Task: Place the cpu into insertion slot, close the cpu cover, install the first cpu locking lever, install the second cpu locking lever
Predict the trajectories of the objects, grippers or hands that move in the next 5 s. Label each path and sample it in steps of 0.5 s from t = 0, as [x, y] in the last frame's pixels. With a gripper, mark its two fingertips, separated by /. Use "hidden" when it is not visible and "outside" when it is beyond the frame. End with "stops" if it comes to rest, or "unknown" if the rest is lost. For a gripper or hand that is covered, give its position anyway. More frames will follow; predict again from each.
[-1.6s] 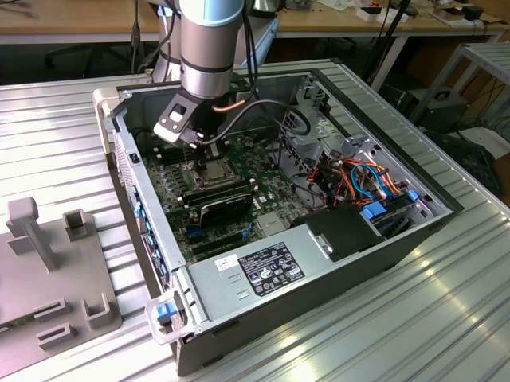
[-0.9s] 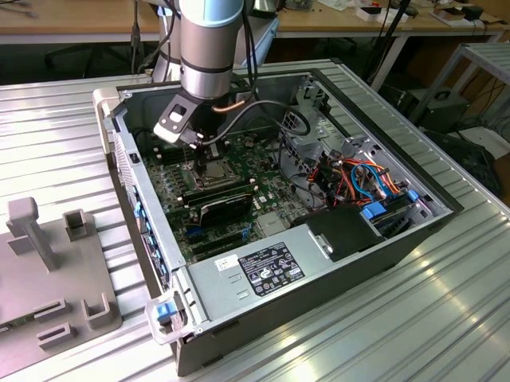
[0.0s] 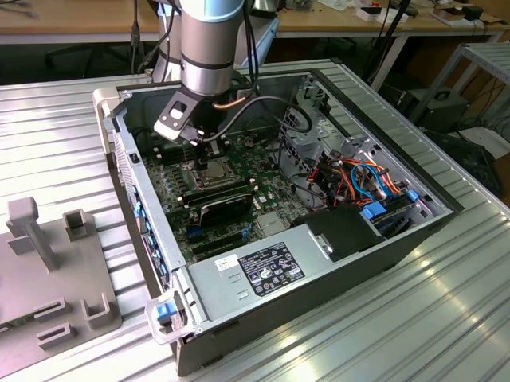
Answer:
gripper: [204, 166]/[204, 165] [211, 164]/[211, 164] [214, 163]/[214, 163] [214, 163]/[214, 163] [214, 163]/[214, 163] [214, 163]/[214, 162] [214, 161]/[214, 161] [214, 161]/[214, 161] [215, 157]/[214, 157] stops

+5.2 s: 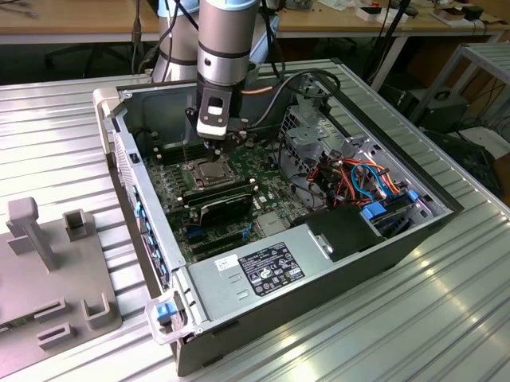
gripper: [215, 157]/[215, 157] [215, 156]/[215, 156] [216, 153]/[215, 152] [216, 151]/[216, 151] [216, 151]/[216, 151] [216, 148]/[216, 148] [217, 142]/[217, 142] stops

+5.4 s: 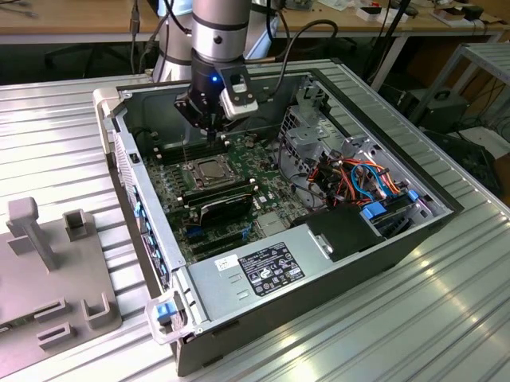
gripper: [213, 142]/[213, 142] [210, 142]/[210, 142] [209, 143]/[209, 143] [201, 144]/[201, 144] [195, 146]/[195, 146] [193, 146]/[192, 146] stops

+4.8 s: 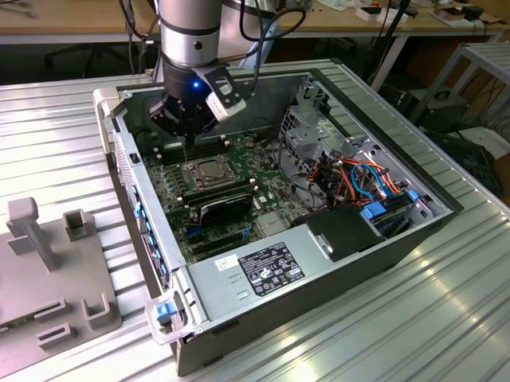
gripper: [190, 146]/[190, 147] [187, 147]/[186, 147] [183, 148]/[183, 148] [182, 148]/[181, 148] [181, 148]/[180, 148] [180, 147]/[180, 147] [179, 146]/[179, 146] stops

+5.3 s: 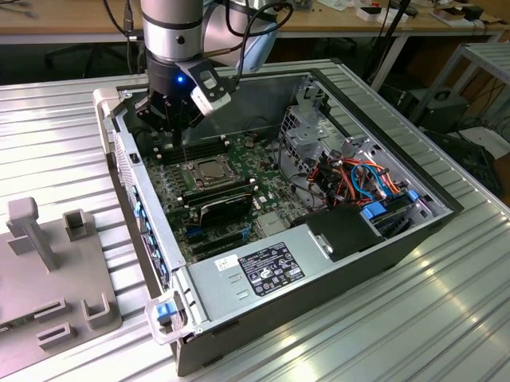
metal CPU locking lever: [184, 150] [191, 151] [198, 152] stops
gripper: [178, 142]/[178, 142] [182, 141]/[182, 141] [191, 139]/[190, 139] [191, 139]/[191, 139] [191, 139]/[191, 139] [191, 138]/[191, 138] [191, 138]/[191, 138] [191, 138]/[191, 139] [192, 139]/[192, 139] [195, 140]/[195, 140] [199, 140]/[198, 140]

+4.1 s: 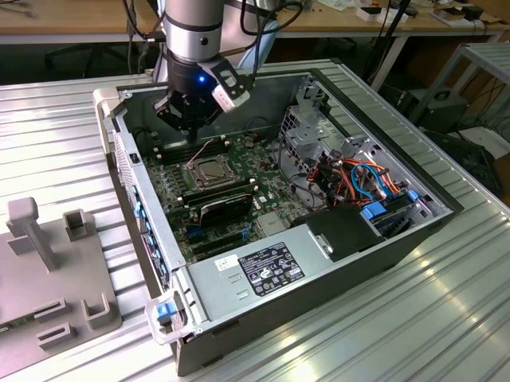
gripper: [192, 139]/[192, 140] [196, 140]/[196, 140] [199, 141]/[199, 141] [201, 142]/[201, 142] stops

